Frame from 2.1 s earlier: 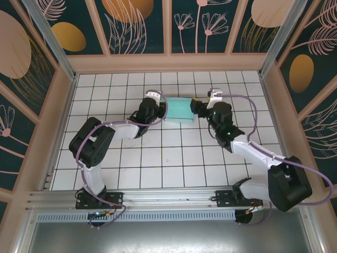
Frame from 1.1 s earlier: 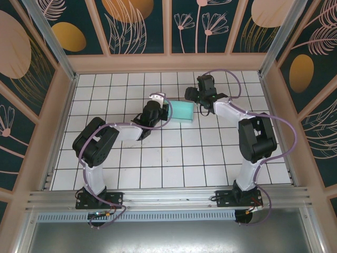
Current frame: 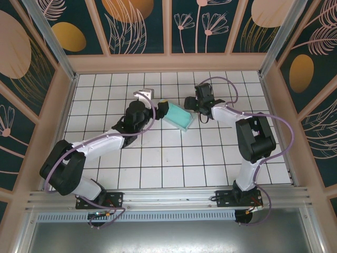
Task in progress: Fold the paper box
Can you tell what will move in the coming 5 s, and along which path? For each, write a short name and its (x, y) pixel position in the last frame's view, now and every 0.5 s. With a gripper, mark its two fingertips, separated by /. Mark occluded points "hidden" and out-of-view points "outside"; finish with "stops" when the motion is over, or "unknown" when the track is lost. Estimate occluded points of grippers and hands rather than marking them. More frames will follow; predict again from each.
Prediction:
robot's left gripper: (151, 99)/(166, 101) (151, 94)/(166, 95) (136, 110)/(150, 109) (134, 109)/(148, 108) (149, 94)/(161, 94) (158, 109)/(164, 110) (156, 118)/(160, 119) (156, 118)/(162, 118) (155, 115)/(162, 116) (154, 118)/(158, 117) (154, 118)/(157, 118)
robot's right gripper: (188, 103)/(199, 105) (191, 97)/(202, 99) (175, 99)/(182, 97) (169, 113)/(176, 110) (178, 107)/(187, 106) (186, 117)/(194, 120) (189, 118)/(195, 120) (191, 109)/(198, 112) (186, 113)/(193, 115) stops

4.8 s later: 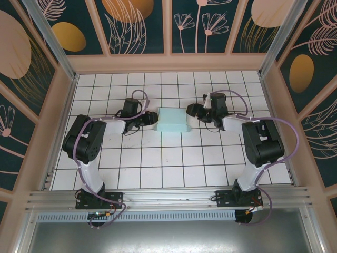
light teal paper box: (173, 120) (171, 120) (170, 120) (169, 120) (168, 119) (168, 119) (170, 116) (175, 109) (179, 104) (178, 105) (176, 106)
robot's left gripper: (154, 118)/(158, 118) (153, 118)/(156, 117) (152, 118)/(155, 117) (151, 117)/(154, 116) (151, 117)/(154, 116) (150, 117)/(153, 116) (147, 119)/(153, 117) (132, 103)/(145, 108) (139, 105)/(154, 116) (150, 104)/(158, 114) (157, 105)/(162, 114)
robot's right gripper: (187, 110)/(194, 114) (186, 110)/(193, 114) (181, 113)/(188, 117) (184, 116)/(190, 121) (180, 116)/(184, 120) (179, 115)/(183, 120) (181, 114)/(183, 118) (188, 106)/(190, 110) (194, 100)/(195, 104) (193, 102)/(194, 106) (190, 103)/(191, 107)

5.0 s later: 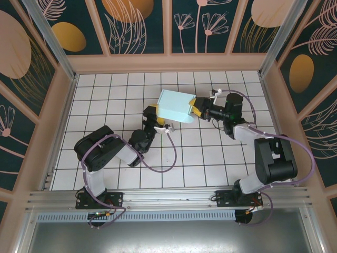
light teal paper box: (176, 106) (176, 106) (176, 106) (175, 108) (173, 107) (171, 119) (169, 127) (169, 129) stops
robot's left gripper: (157, 105)/(162, 114) (158, 106)/(162, 113) (158, 107)/(161, 111) (157, 108)/(160, 113) (156, 110)/(159, 115) (158, 122)/(161, 130) (154, 127)/(157, 135) (154, 129)/(156, 136) (150, 132)/(152, 140) stops
robot's right gripper: (190, 103)/(191, 107) (190, 103)/(191, 107) (190, 103)/(191, 108) (189, 103)/(191, 109) (201, 100)/(206, 106) (193, 111)/(204, 109) (182, 121)/(192, 112) (183, 118)/(189, 110) (181, 121)/(187, 114) (181, 126)/(184, 121) (180, 122)/(180, 122)

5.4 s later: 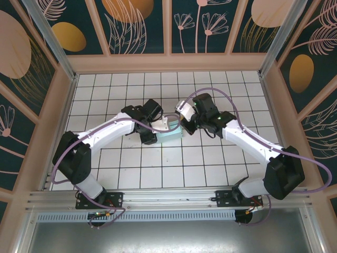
robot's left gripper: (150, 132)/(153, 140) (152, 131)/(156, 138) (154, 130)/(157, 137) (155, 128)/(160, 138) (151, 111)/(165, 124) (145, 122)/(154, 126) (146, 123)/(157, 127) (149, 128)/(154, 130) (152, 129)/(152, 129) (153, 127)/(153, 127) (155, 125)/(155, 125)
robot's right gripper: (181, 121)/(181, 121) (183, 121)/(183, 121) (184, 121)/(185, 121) (185, 122)/(185, 122) stops

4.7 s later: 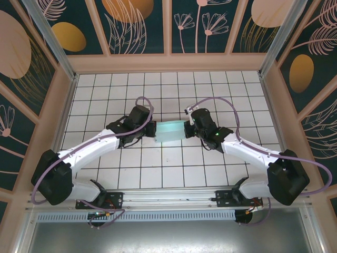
robot's left gripper: (154, 127)/(154, 127) (156, 124)/(156, 124) (155, 126)/(155, 126) (155, 129)/(155, 129) (155, 129)/(155, 129) (154, 131)/(157, 131) (153, 124)/(165, 124) (156, 125)/(161, 123) (155, 127)/(157, 127) stops
robot's right gripper: (187, 123)/(187, 123) (188, 123)/(188, 123) (187, 123)/(187, 123) (187, 127)/(187, 127) (180, 123)/(192, 118) (182, 116)/(193, 114) (180, 121)/(192, 119) (181, 121)/(192, 119) (182, 122)/(193, 120) (188, 114)/(197, 115) (188, 123)/(190, 124)

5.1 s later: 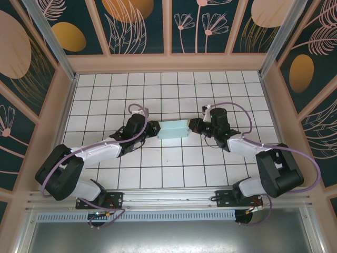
light teal paper box: (173, 130) (173, 130) (171, 129) (170, 129) (169, 129) (169, 129) (169, 129) (171, 125) (175, 115) (176, 112) (176, 113)
robot's left gripper: (156, 126)/(158, 125) (155, 126)/(160, 124) (151, 125)/(162, 123) (135, 122)/(151, 119) (123, 133)/(140, 128) (120, 136)/(138, 131) (121, 137)/(138, 132) (121, 137)/(138, 133) stops
robot's right gripper: (189, 123)/(189, 123) (187, 122)/(193, 124) (186, 124)/(192, 126) (178, 115)/(189, 110) (154, 123)/(160, 111) (154, 123)/(160, 110) (161, 127)/(166, 114) (165, 128)/(167, 121) (170, 118)/(172, 111) (174, 111)/(177, 104) (169, 119)/(171, 110)

